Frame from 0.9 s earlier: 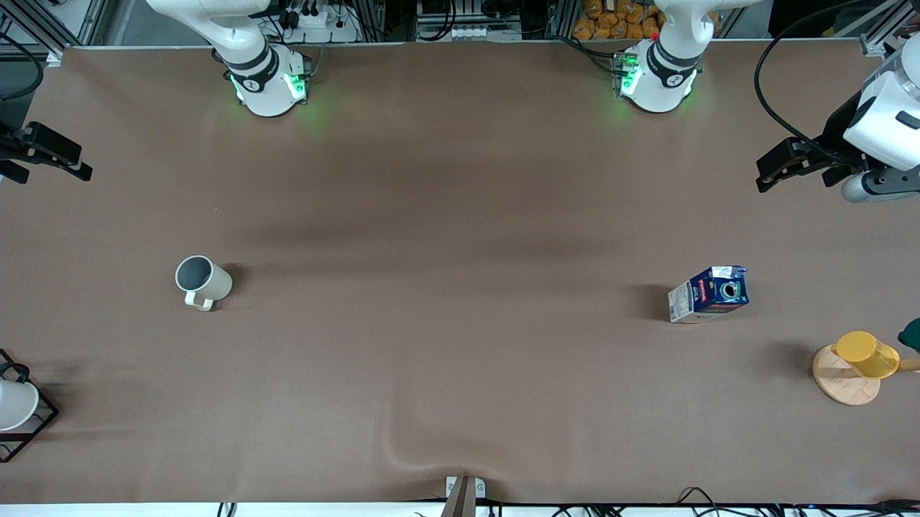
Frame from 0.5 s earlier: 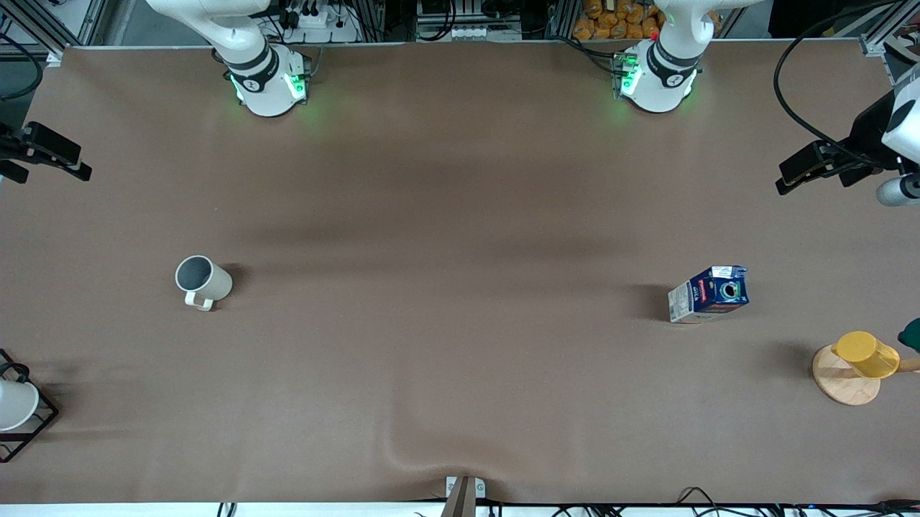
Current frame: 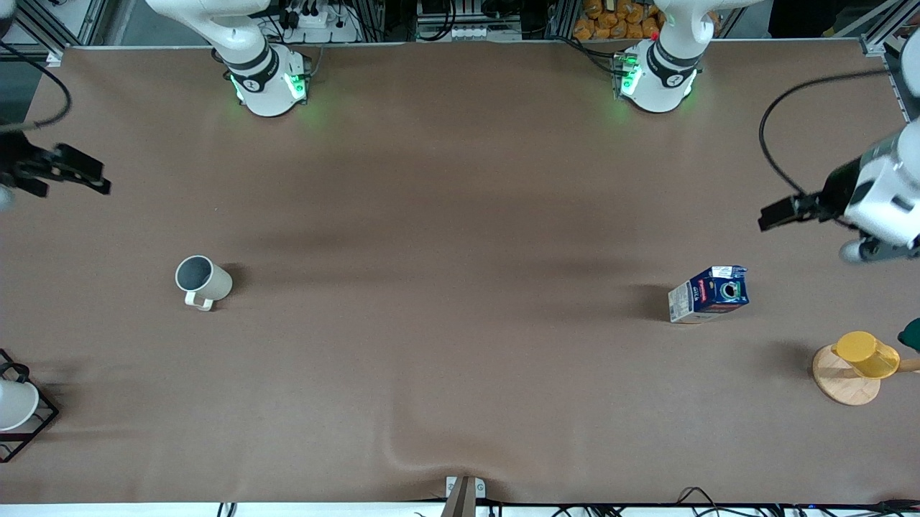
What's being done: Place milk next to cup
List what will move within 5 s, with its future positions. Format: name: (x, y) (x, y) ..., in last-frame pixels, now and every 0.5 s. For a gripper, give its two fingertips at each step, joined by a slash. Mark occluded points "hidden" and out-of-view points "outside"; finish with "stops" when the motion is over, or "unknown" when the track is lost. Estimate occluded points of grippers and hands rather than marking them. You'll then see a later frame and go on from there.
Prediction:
grey mug: (204, 281) (204, 281) (204, 281) (204, 281) (210, 284) (257, 275) (362, 225) (420, 209) (427, 209) stops
blue and white milk carton: (709, 294) (709, 294) (709, 294) (709, 294) (710, 294) (710, 296) (698, 298) (666, 294) (615, 267) (561, 235) (507, 203)
robot's left gripper: (762, 228)/(815, 219) (735, 270)/(782, 262) (718, 290)/(762, 283) (710, 295)/(752, 287) (710, 293)/(744, 287) (714, 292)/(739, 289) (705, 293)/(731, 291) (671, 284)/(699, 284) (615, 269)/(642, 267) (567, 245)/(595, 242) (492, 189)/(518, 185)
robot's right gripper: (53, 194)/(111, 191) (133, 241)/(182, 236) (180, 271)/(222, 266) (201, 275)/(229, 272) (216, 280)/(217, 279) (259, 268)/(261, 267) (379, 213)/(380, 213) (435, 199)/(436, 199) (438, 207)/(452, 205) (360, 208)/(403, 208) (193, 216)/(239, 222)

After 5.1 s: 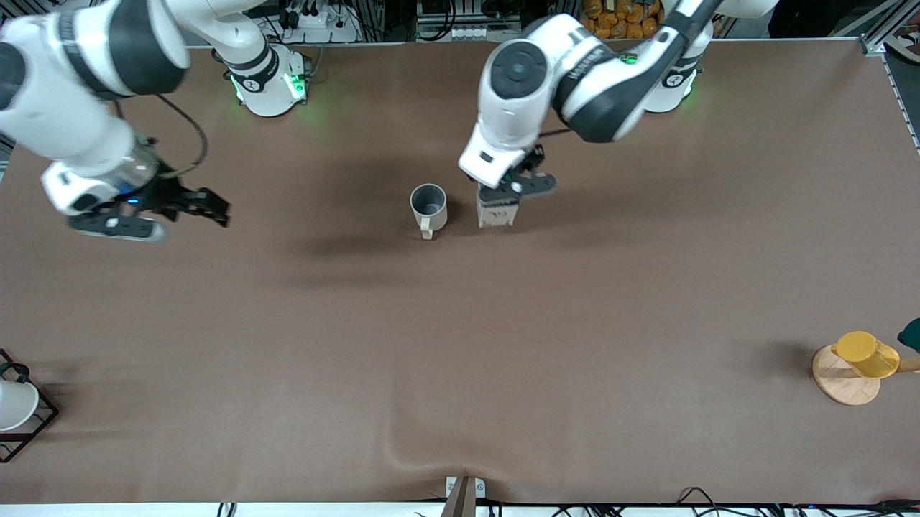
blue and white milk carton: (499, 198) (480, 173) (461, 149) (445, 156) (438, 161) stops
robot's left gripper: (486, 180)/(512, 175) (464, 148)/(488, 142) (441, 131)/(465, 127) (428, 140)/(452, 137) (417, 147)/(442, 144) (418, 150)/(443, 147) (407, 149)/(446, 146) (425, 158)/(471, 150) (576, 200)/(628, 179) (706, 228)/(763, 211) (777, 207)/(837, 195)
robot's right gripper: (176, 217)/(223, 222) (54, 198)/(112, 200) (40, 199)/(102, 198) (26, 196)/(86, 201) (33, 196)/(92, 201) (36, 197)/(96, 201) (42, 200)/(101, 204) (46, 201)/(106, 204) stops

